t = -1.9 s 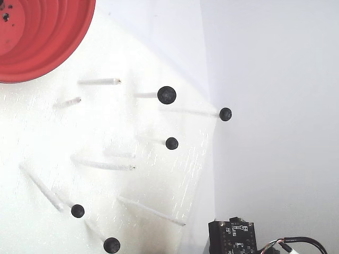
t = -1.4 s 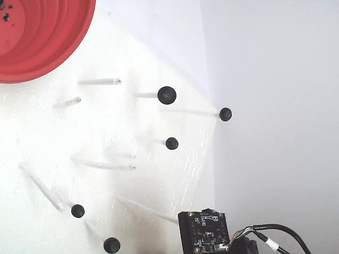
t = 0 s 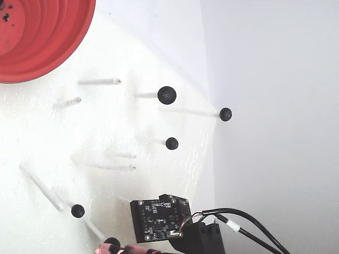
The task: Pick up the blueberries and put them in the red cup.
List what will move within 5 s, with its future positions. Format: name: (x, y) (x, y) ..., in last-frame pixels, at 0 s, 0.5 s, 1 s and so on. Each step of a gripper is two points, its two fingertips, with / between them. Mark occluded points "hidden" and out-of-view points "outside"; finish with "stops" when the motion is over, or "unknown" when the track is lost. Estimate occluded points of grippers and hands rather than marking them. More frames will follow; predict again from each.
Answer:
blueberry: (112, 246) (112, 246) (112, 246) (113, 244) (114, 243) (119, 243) (123, 243) (126, 243) (131, 232) (137, 200) (122, 170)
black gripper with pink fingertips: (101, 247)/(126, 247) (96, 245)/(122, 247) (92, 244)/(117, 245) (94, 241)/(118, 242) (97, 239)/(119, 240) (102, 239)/(124, 239) (105, 240)/(128, 240) (106, 241)/(131, 239) (109, 229)/(137, 226) (113, 196)/(144, 192) (96, 166)/(129, 161)

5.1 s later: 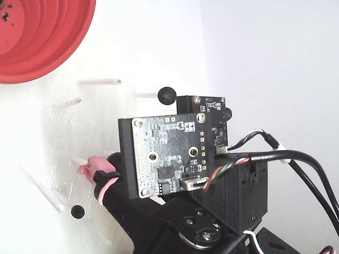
blueberry: (118, 165) (101, 125) hidden hidden hidden hidden (8, 9) (12, 2) stops
black gripper with pink fingertips: (92, 160)/(126, 156) (73, 119)/(108, 115) (56, 91)/(91, 87) (41, 64)/(76, 61) (31, 40)/(66, 36) (24, 23)/(65, 24) (31, 21)/(75, 25) (68, 36)/(111, 41) (106, 62)/(147, 66) (135, 85)/(174, 88) (152, 100)/(188, 102)

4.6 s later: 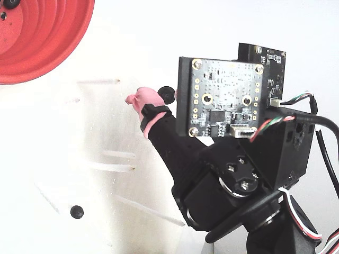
black gripper with pink fingertips: (141, 89)/(179, 92) (155, 102)/(190, 105) (168, 115)/(202, 118) (158, 120)/(188, 122) (159, 106)/(188, 107) (154, 98)/(181, 98) (147, 93)/(174, 93) (149, 92)/(173, 92) (150, 91)/(171, 91) (151, 90)/(170, 90) (149, 88)/(169, 87)

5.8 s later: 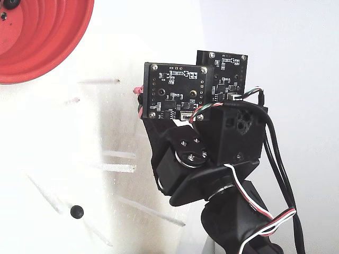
black gripper with pink fingertips: (145, 85)/(166, 84) (138, 64)/(164, 64) (105, 52)/(133, 52) (64, 43)/(94, 42) (38, 29)/(70, 27) (32, 18)/(68, 18) (51, 13)/(95, 17) (79, 25)/(122, 31) (110, 41)/(150, 48) (129, 74)/(166, 78) (143, 106)/(180, 107)

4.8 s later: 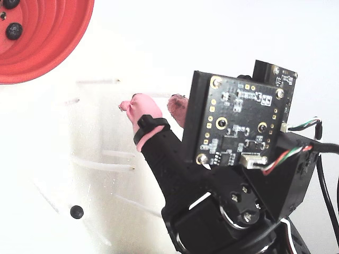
black gripper with pink fingertips: (138, 96)/(174, 98) (151, 120)/(188, 120) (143, 161)/(179, 156) (135, 203)/(170, 193) (122, 222)/(156, 211) (107, 227)/(138, 216) (92, 228)/(122, 216) (81, 226)/(110, 215) (75, 219)/(102, 209) (69, 213)/(95, 204) (61, 211)/(87, 203)

